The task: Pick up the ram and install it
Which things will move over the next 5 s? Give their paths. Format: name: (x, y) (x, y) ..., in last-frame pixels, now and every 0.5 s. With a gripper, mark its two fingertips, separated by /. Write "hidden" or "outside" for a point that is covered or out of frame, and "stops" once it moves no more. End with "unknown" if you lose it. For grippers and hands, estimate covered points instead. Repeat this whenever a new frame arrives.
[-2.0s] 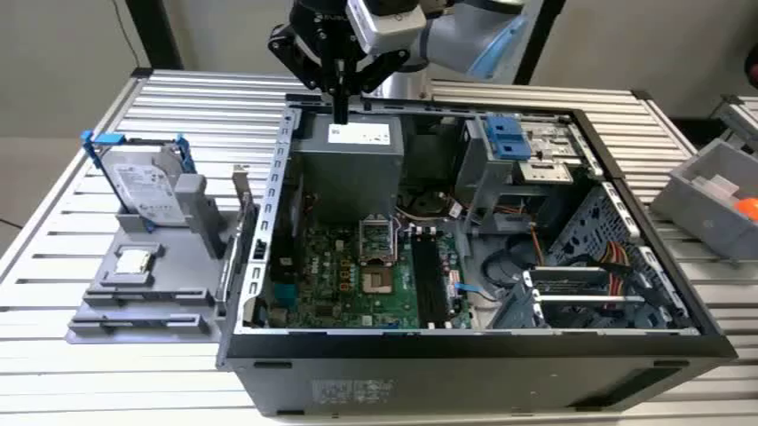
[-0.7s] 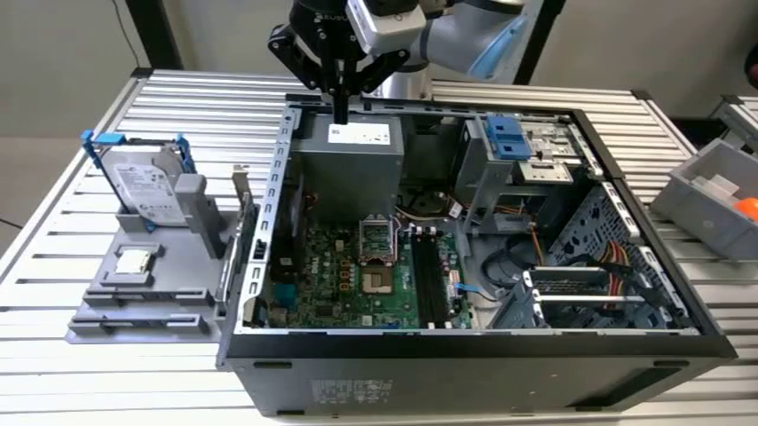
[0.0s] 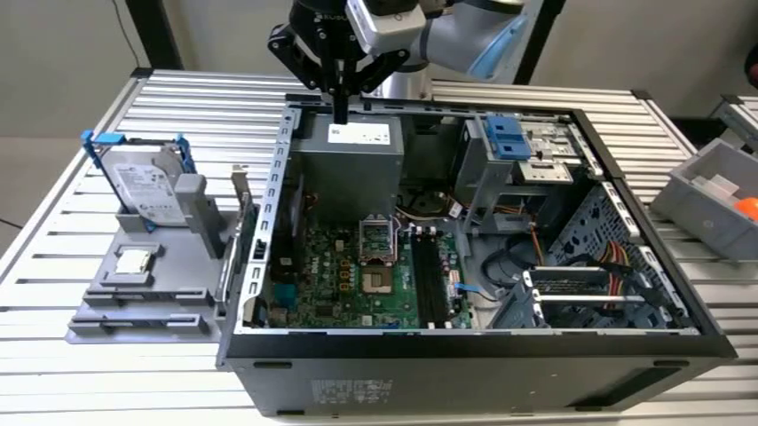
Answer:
gripper: (343, 119)/(343, 119) (343, 119)/(343, 119) (343, 119)/(343, 119) (341, 119)/(341, 119) (339, 119)/(339, 119) (337, 119)/(337, 119) (332, 119)/(332, 119) (327, 119)/(327, 119) (323, 119)/(323, 119) (318, 119)/(318, 119) (314, 119)/(314, 119)

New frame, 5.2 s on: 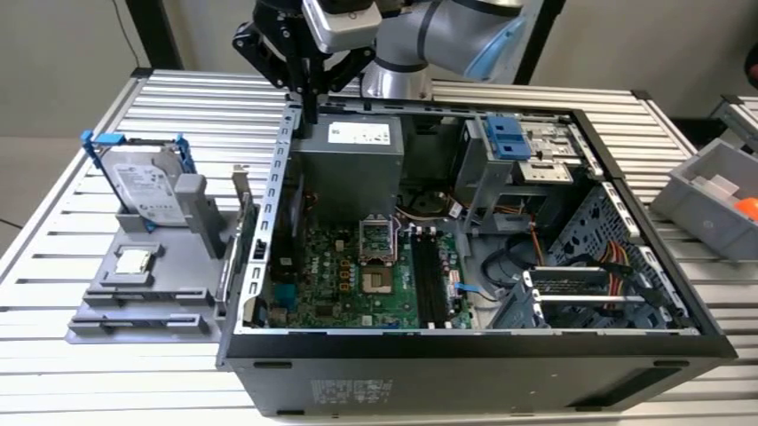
gripper: (312, 119)/(312, 119) (306, 118)/(306, 118) (302, 118)/(302, 118) (298, 118)/(298, 118) (293, 118)/(293, 118) (289, 118)/(289, 118) (284, 118)/(284, 118) (279, 118)/(279, 118) (274, 117)/(274, 117) (269, 117)/(269, 117) (264, 117)/(264, 117)

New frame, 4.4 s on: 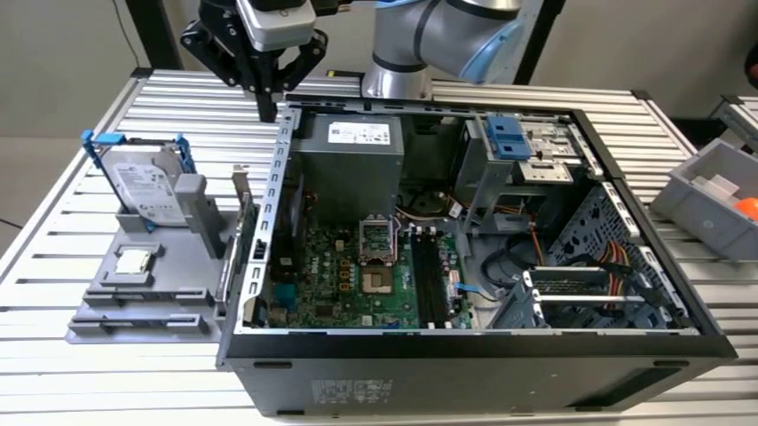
gripper: (270, 117)/(270, 117) (265, 117)/(265, 117) (260, 117)/(260, 117) (254, 117)/(254, 117) (249, 117)/(249, 117) (244, 117)/(244, 117) (239, 117)/(239, 117) (234, 116)/(234, 116) (230, 116)/(230, 116) (225, 116)/(225, 116) (220, 116)/(220, 116)

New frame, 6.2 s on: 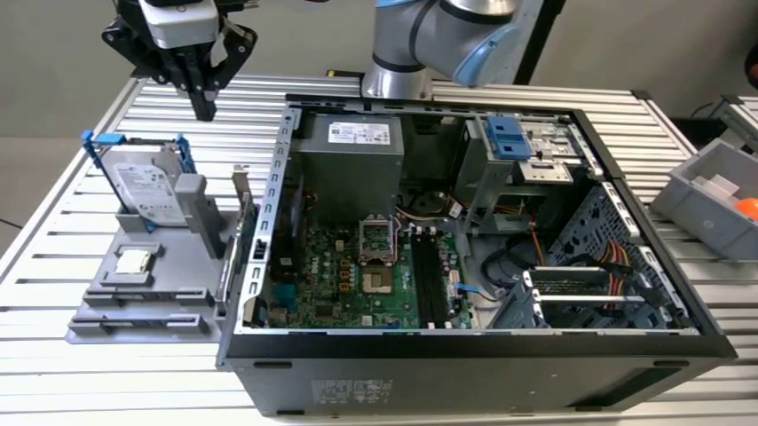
gripper: (209, 116)/(209, 116) (205, 115)/(205, 115) (200, 115)/(200, 115) (195, 115)/(195, 115) (190, 115)/(190, 115) (185, 115)/(185, 115) (180, 115)/(180, 115) (175, 115)/(175, 115) (169, 115)/(169, 115) (164, 115)/(164, 115) (159, 114)/(159, 114)

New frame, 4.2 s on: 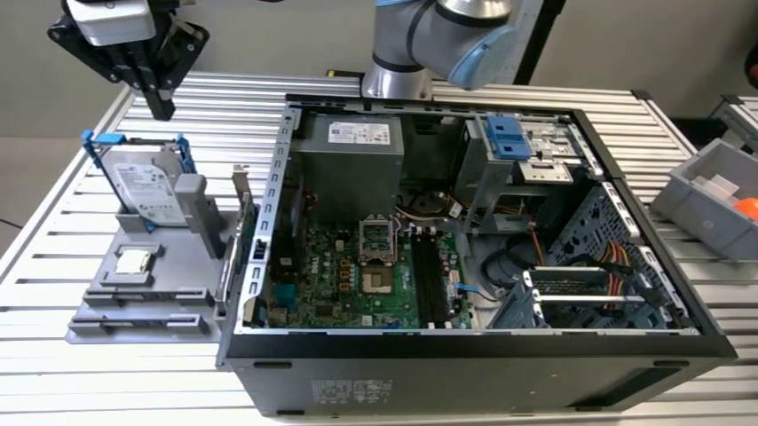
gripper: (167, 115)/(167, 115) (162, 115)/(162, 115) (157, 114)/(157, 114) (150, 114)/(150, 114) (144, 114)/(144, 114) (138, 114)/(138, 114) (133, 114)/(133, 114) (128, 114)/(128, 114) stops

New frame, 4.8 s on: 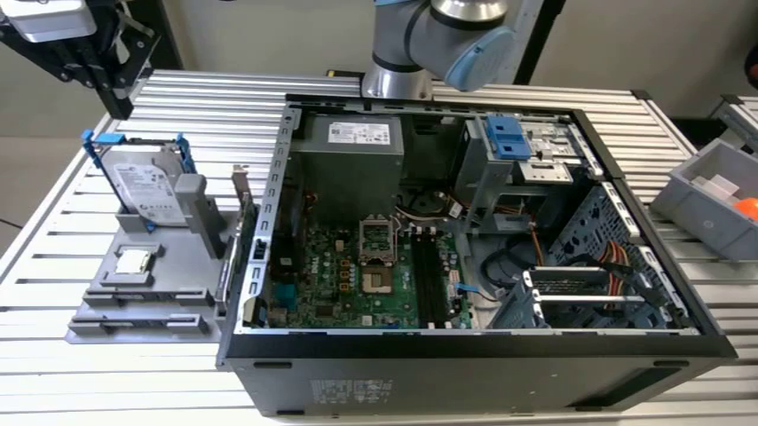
gripper: (125, 113)/(125, 113) (123, 115)/(123, 115) (120, 120)/(120, 120) (116, 127)/(116, 127) (112, 133)/(112, 133) (107, 141)/(107, 141) (103, 148)/(103, 148) (99, 154)/(99, 154) (96, 160)/(96, 160) (92, 166)/(92, 166) (89, 172)/(89, 172)

